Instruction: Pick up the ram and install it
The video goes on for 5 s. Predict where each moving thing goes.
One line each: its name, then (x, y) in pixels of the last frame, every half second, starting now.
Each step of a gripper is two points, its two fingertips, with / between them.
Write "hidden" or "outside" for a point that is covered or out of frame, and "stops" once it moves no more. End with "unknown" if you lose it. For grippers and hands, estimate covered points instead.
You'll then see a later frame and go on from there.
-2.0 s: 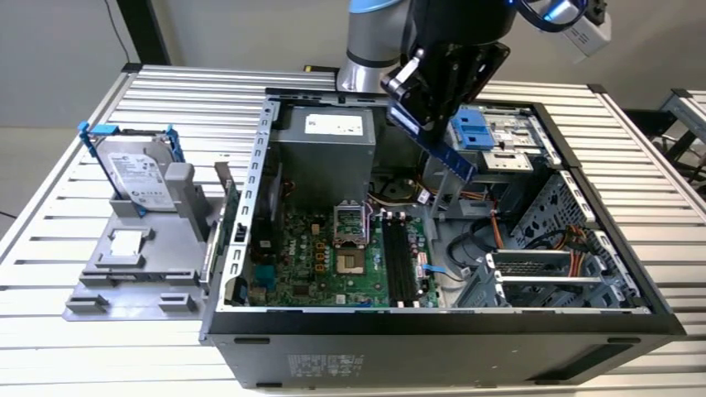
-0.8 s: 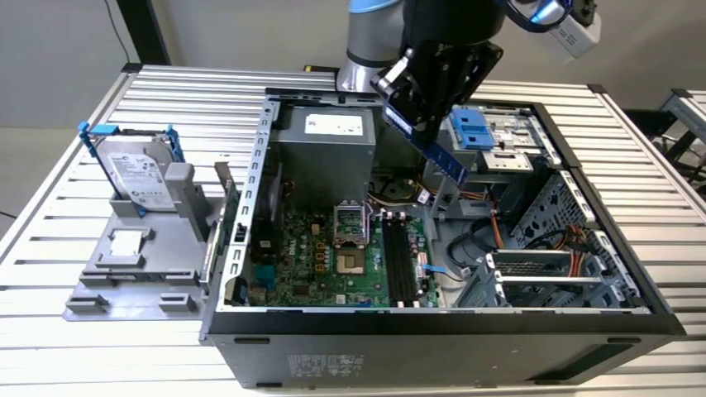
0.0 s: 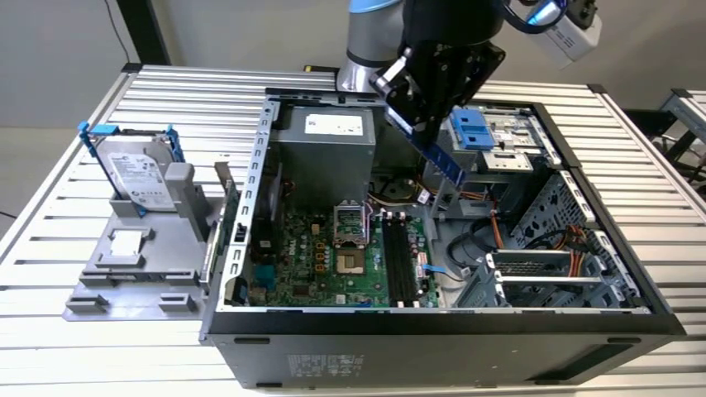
blue RAM stick: (425, 147) (425, 148) (424, 149) (424, 150) (424, 152) (422, 154) (420, 157) (417, 161) (414, 167) (414, 172) (417, 178)
gripper: (423, 142)/(423, 142) (423, 142)/(423, 142) (424, 143)/(424, 143) (424, 144)/(424, 144) (424, 145)/(424, 145) (423, 146)/(423, 146) (421, 148)/(421, 148) (410, 150)/(410, 150) (410, 155)/(410, 155) (411, 161)/(411, 161) (413, 163)/(413, 163)

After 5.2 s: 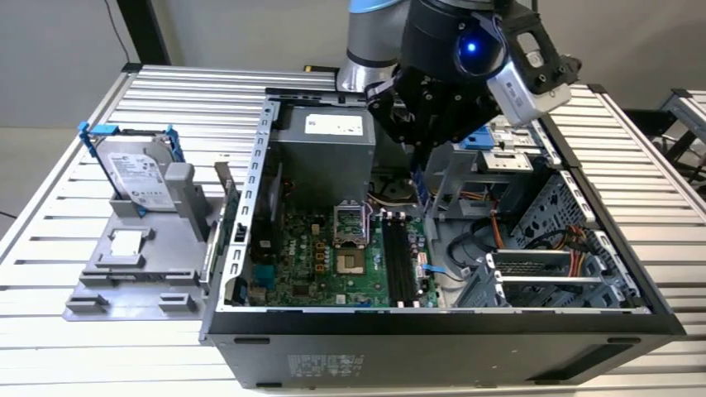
blue RAM stick: (418, 180) (423, 186) (428, 193) (430, 199) (432, 204) (436, 210) (435, 215) (434, 220) (433, 224) (432, 229) (431, 233)
gripper: (415, 165)/(415, 165) (425, 171)/(425, 171) (425, 175)/(425, 175) (425, 180)/(425, 180) (431, 185)/(431, 185) (435, 190)/(435, 190) (434, 195)/(434, 195) (432, 200)/(432, 200) (431, 205)/(431, 205) (430, 210)/(430, 210) (429, 217)/(429, 217)

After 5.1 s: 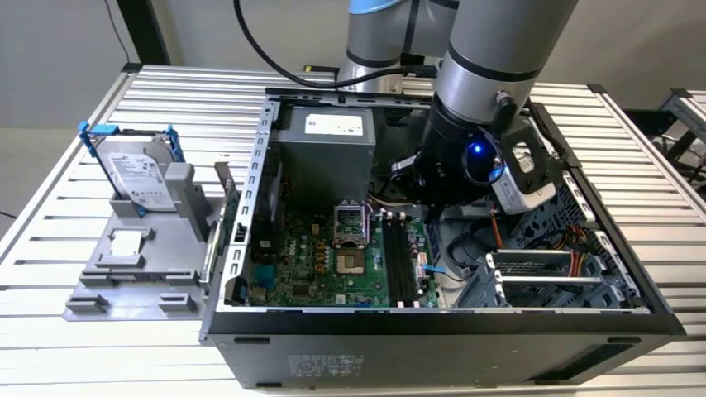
blue RAM stick: (431, 234) (429, 237) (426, 241) (424, 244) (421, 248) (419, 251) (417, 255) stops
gripper: (429, 218)/(429, 218) (427, 221)/(427, 221) (427, 225)/(427, 225) (425, 232)/(425, 232) (423, 237)/(423, 237) (420, 240)/(420, 240) (419, 244)/(419, 244) stops

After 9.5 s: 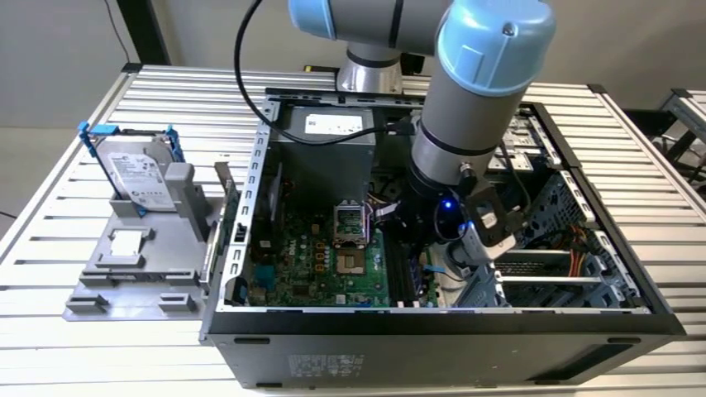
gripper: (411, 253)/(411, 253) (411, 253)/(411, 253) (411, 253)/(411, 253) (411, 252)/(411, 252) (411, 252)/(411, 252) (410, 254)/(410, 254) (410, 255)/(410, 255) (421, 254)/(399, 253) (442, 250)/(382, 249) (446, 241)/(384, 240) (449, 235)/(385, 234)

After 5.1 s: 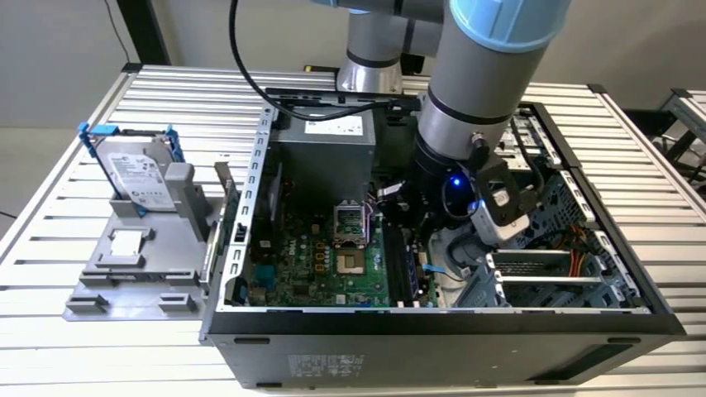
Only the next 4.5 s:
gripper: (437, 237)/(396, 236) (415, 240)/(415, 240) (415, 240)/(415, 240) (415, 240)/(415, 240) (415, 240)/(415, 240) (415, 240)/(415, 240) (414, 237)/(414, 237) stops

